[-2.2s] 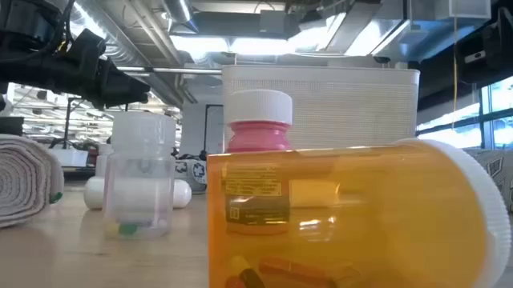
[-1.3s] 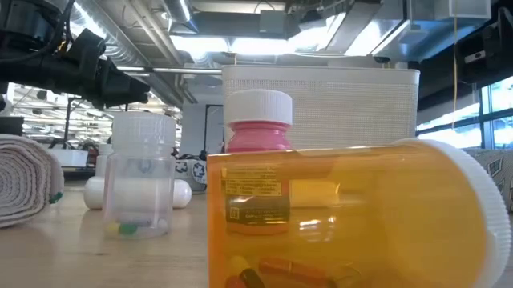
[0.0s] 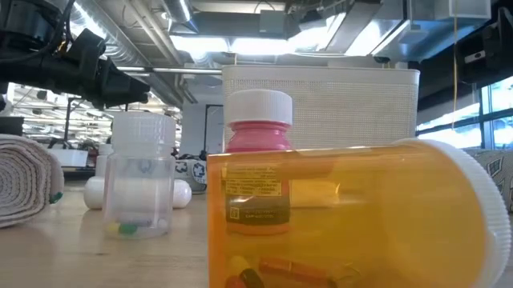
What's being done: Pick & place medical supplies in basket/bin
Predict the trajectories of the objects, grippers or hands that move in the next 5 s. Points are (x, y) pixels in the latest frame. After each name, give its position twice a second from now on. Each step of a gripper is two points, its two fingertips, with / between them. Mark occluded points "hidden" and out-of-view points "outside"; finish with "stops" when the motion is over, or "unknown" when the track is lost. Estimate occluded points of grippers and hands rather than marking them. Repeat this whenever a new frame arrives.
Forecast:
robot's left gripper: (148, 99)/(150, 91) (148, 99)/(150, 91) (148, 99)/(150, 91) (148, 99)/(150, 91) (148, 99)/(150, 92) (148, 97)/(151, 87) (142, 98)/(150, 85) (154, 77)/(164, 68) (136, 111)/(149, 109) (116, 128)/(126, 129) (106, 143)/(116, 144)
robot's right gripper: outside outside outside/(472, 3) stops

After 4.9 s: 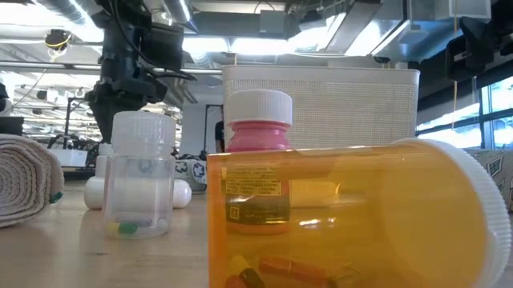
small white bottle: (106, 163) (106, 163) (106, 163) (106, 163) (107, 161) (134, 128) (192, 69) (254, 41) hidden hidden hidden
robot's left gripper: (107, 142)/(117, 143) (108, 144)/(119, 144) (108, 144)/(119, 144) (104, 153)/(113, 155) (105, 154)/(110, 155) (135, 124)/(141, 120) (187, 55)/(193, 48) (249, 42)/(255, 35) (269, 113)/(273, 110) (254, 153)/(259, 151) (253, 156)/(257, 155)

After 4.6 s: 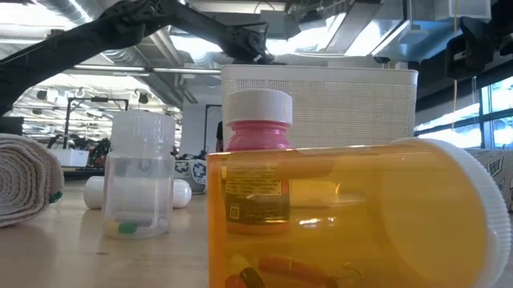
robot's left gripper: (253, 155)/(258, 154) (253, 156)/(257, 155) (260, 118)/(266, 115) (232, 27)/(237, 21) (179, 24)/(184, 18) (104, 51)/(105, 48) (88, 57)/(84, 51) (63, 56)/(48, 38) (2, 32)/outside outside outside
robot's right gripper: outside/(471, 4) outside/(471, 6) outside/(471, 10) outside/(471, 10) outside/(471, 13) outside/(471, 16) outside/(471, 14) outside/(471, 15) outside/(471, 15) outside/(471, 12) outside

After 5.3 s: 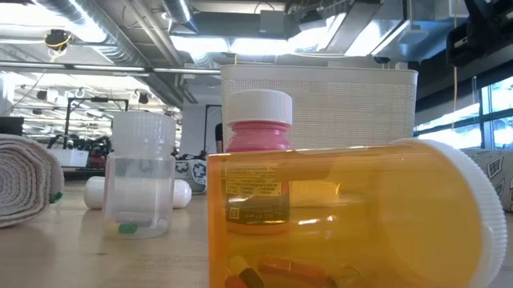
rolled elastic bandage: (11, 181) (11, 181) (11, 181) (11, 181) (11, 181) (11, 181) (11, 181) (11, 181) (11, 181) (11, 181) (33, 185)

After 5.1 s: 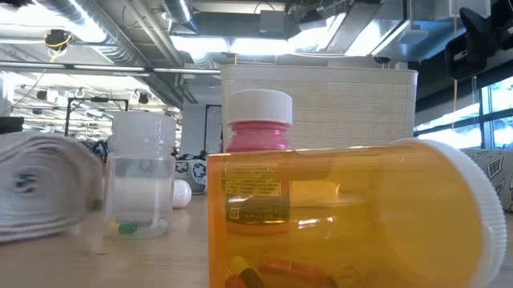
translucent plastic bottle: hidden (193, 12) (241, 14) hidden hidden hidden hidden hidden hidden hidden hidden
clear pill bottle with capsules: (139, 175) (161, 176) stops
robot's left gripper: outside (166, 2)/outside (247, 34)/(252, 23) (267, 88)/(272, 85) (260, 124)/(262, 122) (260, 126)/(262, 124) (269, 117)/(272, 116) (255, 125)/(259, 126) (248, 142)/(252, 142) (247, 146)/(250, 147) (249, 133)/(252, 134)
robot's right gripper: outside outside outside (479, 1)/(441, 20) (465, 11)/(434, 28) stops

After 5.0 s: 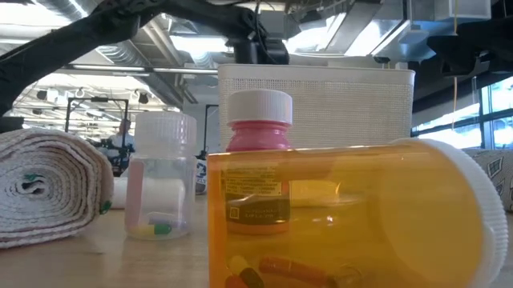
white gauze roll: (137, 193) (137, 193) (137, 193) (137, 193) (137, 193) (137, 193) (136, 193) (147, 166) (177, 97) (214, 35) (267, 6)
robot's left gripper: (249, 130)/(253, 131) (263, 56)/(267, 53) (245, 13)/outside outside (178, 40)/(162, 18) (159, 135)/(143, 129) (142, 182)/(128, 182) (123, 208)/(101, 205) (135, 187)/(119, 186) (231, 26)/(229, 22) (277, 9)/(280, 8)
robot's right gripper: (465, 12)/(434, 28) (465, 12)/(434, 28) (466, 20)/(433, 37) (466, 14)/(434, 42) (466, 12)/(434, 44) (466, 13)/(434, 43) (466, 12)/(434, 43) (466, 12)/(434, 43) (466, 12)/(434, 43) (466, 13)/(433, 43) (466, 18)/(433, 38)

